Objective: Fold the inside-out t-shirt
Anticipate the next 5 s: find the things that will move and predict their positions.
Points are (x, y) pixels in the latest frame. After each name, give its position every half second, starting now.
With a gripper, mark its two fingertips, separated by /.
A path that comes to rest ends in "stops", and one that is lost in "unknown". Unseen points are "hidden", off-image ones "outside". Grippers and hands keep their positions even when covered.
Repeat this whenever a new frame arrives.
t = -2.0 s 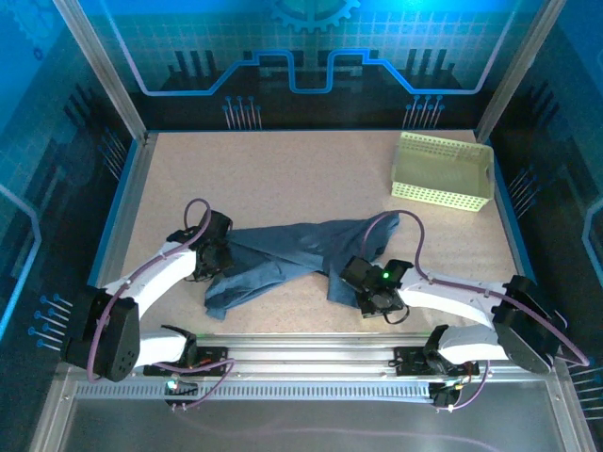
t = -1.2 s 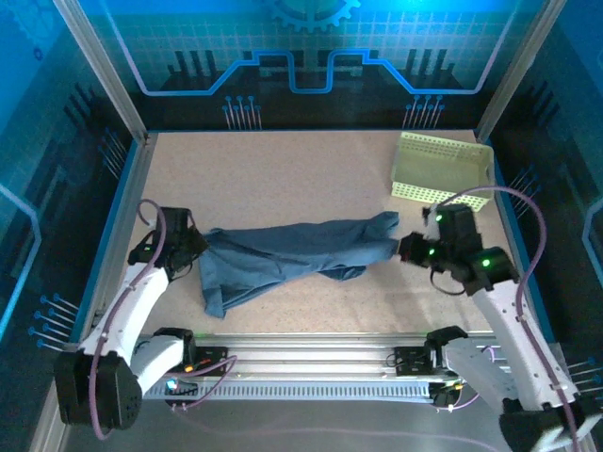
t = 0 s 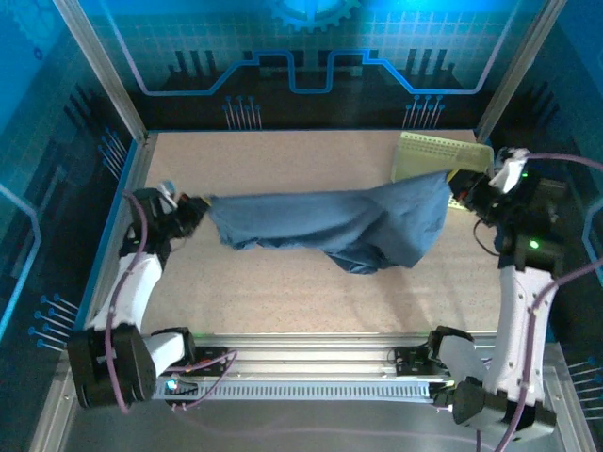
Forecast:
blue t-shirt: (343, 222) (333, 244) (333, 244) (333, 244) (333, 244) (338, 239) (354, 224) (383, 193) (365, 181) (369, 181) (360, 188)
robot's left gripper: (208, 202)/(208, 202) (219, 260)/(223, 256) (211, 258)/(226, 249) (216, 260)/(230, 255) (215, 259)/(224, 256) (223, 255)/(223, 255) (190, 191)/(191, 191) (201, 174)/(201, 174) (176, 120)/(177, 120) (196, 129)/(196, 129) (187, 147)/(187, 147)
robot's right gripper: (452, 173)/(453, 174) (441, 211)/(441, 211) (441, 211)/(441, 211) (440, 211)/(441, 211) (440, 211)/(441, 211) (440, 211)/(441, 211) (491, 151)/(492, 152) (534, 110)/(535, 110) (548, 75)/(549, 75) (558, 76)/(558, 76) (503, 91)/(504, 92)

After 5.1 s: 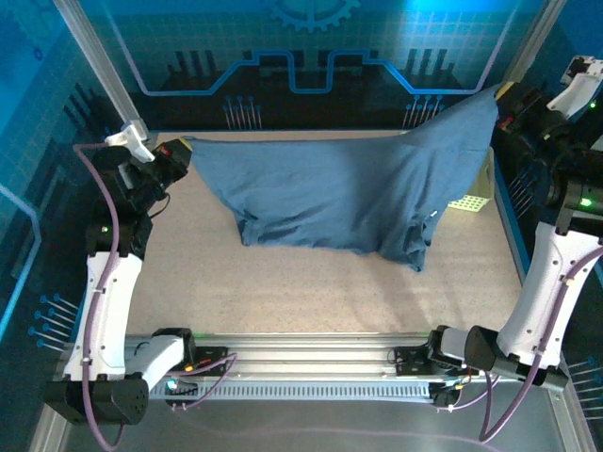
blue t-shirt: (358, 189) (349, 207) (341, 224) (325, 235) (327, 227) stops
robot's left gripper: (185, 142)/(185, 142) (165, 137)/(165, 137) (185, 137)/(185, 136) (225, 170)/(226, 168) (216, 244)/(247, 232) (216, 285)/(241, 281) (219, 284)/(239, 282) (220, 281)/(230, 279) (215, 279)/(216, 279) (224, 290)/(242, 287) (232, 292)/(237, 290)
robot's right gripper: (505, 88)/(506, 88) (534, 92)/(535, 92) (495, 96)/(496, 97) (421, 134)/(422, 134) (409, 147)/(410, 147) (354, 195)/(382, 191) (316, 276)/(339, 263) (335, 281)/(358, 276) (354, 266)/(377, 266) (339, 263)/(363, 259) (317, 270)/(339, 265)

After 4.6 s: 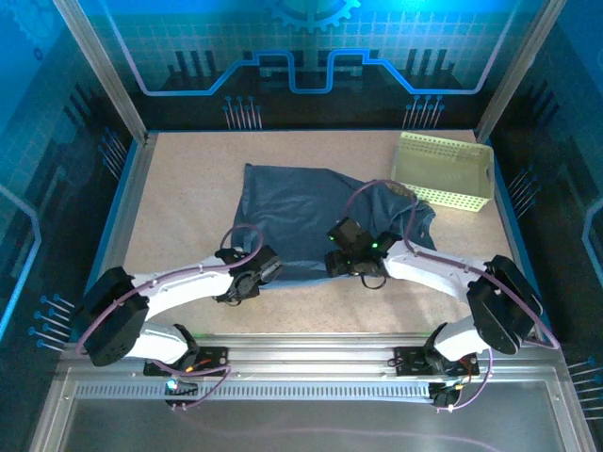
blue t-shirt: (326, 229) (327, 227) (328, 227) (329, 232) (330, 234) (328, 235) (314, 247) (311, 249) (303, 254) stops
robot's left gripper: (225, 290)/(242, 287) (234, 290)/(236, 290) (228, 261)/(229, 261) (207, 272)/(223, 268) (261, 242)/(277, 237) (255, 265)/(271, 259) (227, 279)/(244, 270) (224, 277)/(242, 269) (225, 273)/(243, 265) stops
robot's right gripper: (334, 264)/(358, 260) (317, 270)/(339, 265) (338, 248)/(358, 251) (347, 252)/(368, 255) (380, 209)/(403, 215) (385, 214)/(399, 220) (392, 201)/(393, 202) (371, 216)/(371, 216) (386, 244)/(389, 245) (387, 245)/(397, 248) (382, 270)/(391, 273)

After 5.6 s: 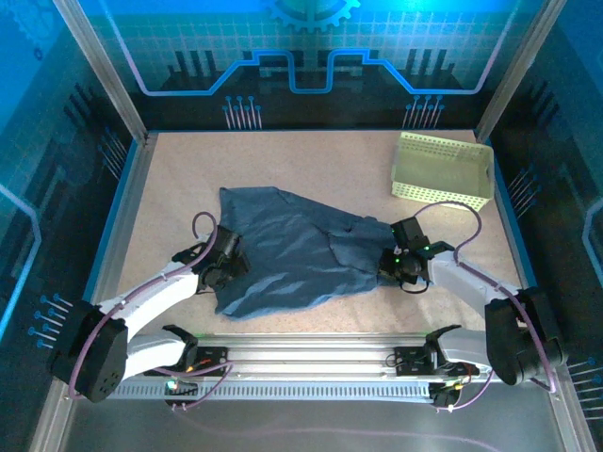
blue t-shirt: (303, 254) (301, 253) (301, 257) (301, 257) (301, 257) (301, 257) (324, 222) (353, 178) (341, 212) (316, 198) (299, 119)
robot's left gripper: (222, 272)/(241, 264) (208, 253)/(229, 241) (212, 203)/(235, 191) (229, 186)/(246, 179) (231, 196)/(244, 191) (232, 195)/(233, 195) (200, 131)/(200, 131) (127, 123)/(128, 123) (144, 120)/(144, 120) (184, 121)/(184, 121) (138, 28)/(139, 28)
robot's right gripper: (383, 269)/(386, 270) (404, 252)/(405, 253) (416, 271)/(417, 272) (414, 273)/(415, 273) (413, 272)/(414, 272) (420, 261)/(421, 261) (453, 181)/(454, 181) (508, 113)/(509, 113) (527, 86)/(528, 86) (419, 65)/(420, 65) outside

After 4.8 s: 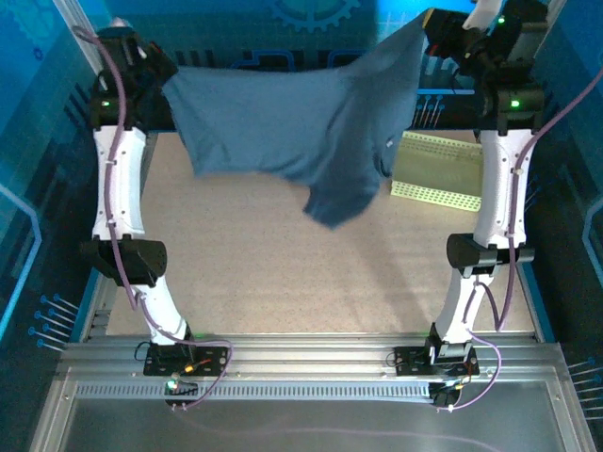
blue t-shirt: (307, 121) (287, 116) (289, 145) (297, 182) (306, 219) (307, 227) (305, 229) (304, 229) (302, 231) (295, 239) (293, 244)
robot's left gripper: (160, 58)/(161, 58) (162, 75)/(162, 75) (206, 200)/(206, 200) (193, 265)/(193, 265) (170, 262)/(183, 243) (218, 257)/(236, 241) (201, 270)/(218, 248) (174, 255)/(192, 232) (207, 274)/(229, 255) (190, 272)/(209, 246) (217, 226)/(241, 206)
robot's right gripper: (429, 14)/(430, 14) (415, 33)/(416, 33) (391, 206)/(391, 206) (414, 272)/(415, 272) (417, 253)/(438, 265) (366, 238)/(386, 244) (370, 255)/(389, 264) (381, 253)/(403, 262) (349, 251)/(370, 256) (353, 286)/(376, 290) (335, 197)/(358, 201)

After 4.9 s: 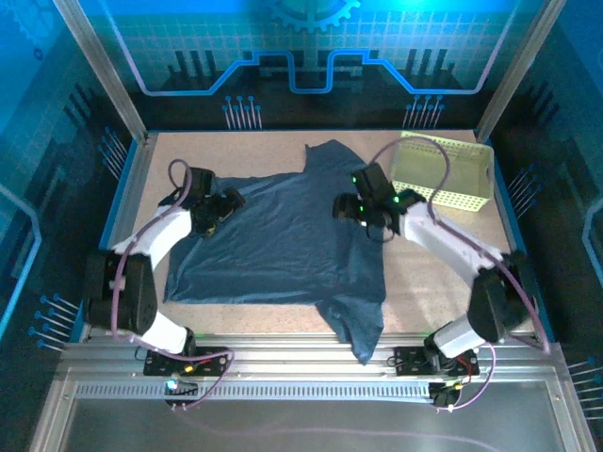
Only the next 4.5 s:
blue t-shirt: (293, 242) (293, 251) (294, 257) (295, 261) (295, 263) (295, 263) (295, 262) (296, 260) (301, 242) (303, 225)
robot's left gripper: (214, 225)/(238, 204) (220, 237)/(243, 217) (212, 258)/(235, 237) (185, 197)/(205, 182) (188, 202)/(204, 192) (193, 202)/(200, 198) (192, 204)/(193, 204) (185, 207)/(185, 207) (178, 194)/(178, 193) (180, 163)/(180, 163)
robot's right gripper: (340, 210)/(364, 214) (335, 215)/(355, 218) (354, 239)/(375, 242) (336, 175)/(357, 175) (338, 174)/(357, 174) (334, 168)/(354, 167) (338, 167)/(356, 166) (348, 167)/(349, 167) (356, 133)/(356, 133) (364, 120)/(364, 120)

